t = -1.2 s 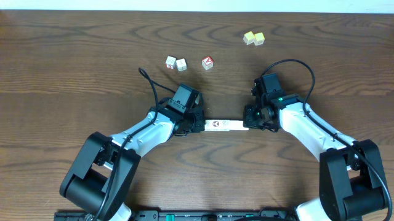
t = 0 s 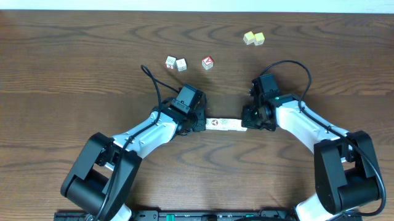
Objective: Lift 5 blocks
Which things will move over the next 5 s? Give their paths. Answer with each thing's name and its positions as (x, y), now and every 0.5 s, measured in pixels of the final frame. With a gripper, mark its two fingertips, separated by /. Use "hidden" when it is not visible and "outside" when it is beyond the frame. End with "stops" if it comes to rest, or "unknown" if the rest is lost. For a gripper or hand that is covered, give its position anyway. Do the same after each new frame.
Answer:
robot's left gripper: (198, 122)/(199, 122) (189, 121)/(190, 121) (142, 115)/(162, 109) (131, 120)/(153, 112) (131, 121)/(153, 112) (131, 120)/(153, 112) (131, 121)/(153, 112) (131, 121)/(153, 112) (131, 121)/(153, 112) (131, 121)/(153, 112) (128, 122)/(151, 113)
robot's right gripper: (247, 122)/(247, 122) (254, 116)/(254, 116) (264, 119)/(282, 121) (265, 137)/(299, 144) (266, 134)/(301, 142) (283, 126)/(316, 128) (281, 131)/(316, 125) (274, 127)/(308, 118) (270, 131)/(303, 122) stops

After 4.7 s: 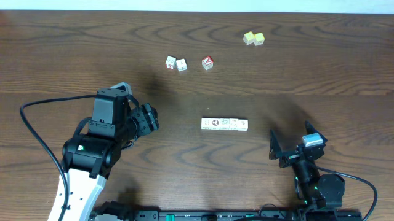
robot's left gripper: (131, 121)/(153, 112) (124, 121)/(148, 115) (113, 135)/(138, 136) (114, 128)/(139, 130) stops
robot's right gripper: (271, 130)/(304, 123) (271, 130)/(304, 123) (271, 130)/(304, 123) (271, 130)/(304, 123) (271, 130)/(304, 123) (271, 130)/(304, 123) (271, 130)/(304, 123) (284, 126)/(317, 125) stops

